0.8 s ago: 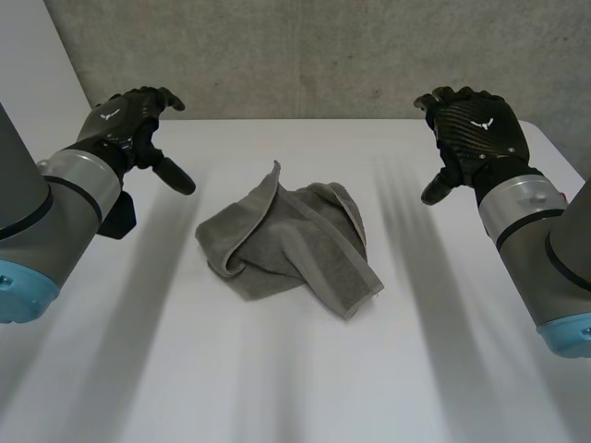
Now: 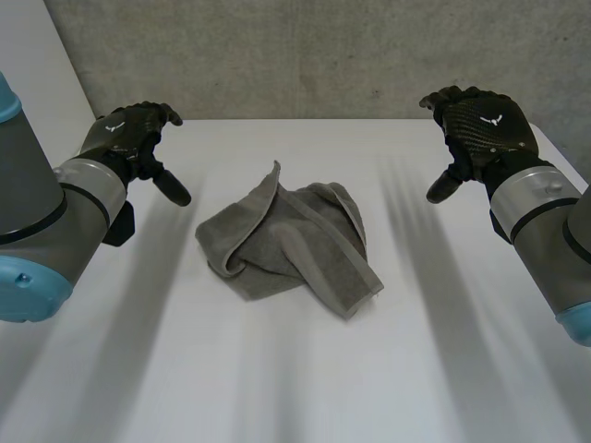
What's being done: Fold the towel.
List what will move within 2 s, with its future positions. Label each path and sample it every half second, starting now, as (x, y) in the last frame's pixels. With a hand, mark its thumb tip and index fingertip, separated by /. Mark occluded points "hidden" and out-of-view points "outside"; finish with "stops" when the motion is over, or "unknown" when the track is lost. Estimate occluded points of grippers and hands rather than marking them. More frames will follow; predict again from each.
gray towel: (290, 243) (290, 243) (290, 243) (295, 242) (326, 224)
left robot hand: (186, 201)/(179, 123) (196, 249)/(190, 176) (224, 276)/(217, 212) (238, 254)/(235, 212) (330, 162)/(339, 138)
right robot hand: (431, 198)/(422, 103) (374, 226)/(337, 141) (358, 261)/(307, 195) (375, 286)/(330, 213) (481, 176)/(462, 85)

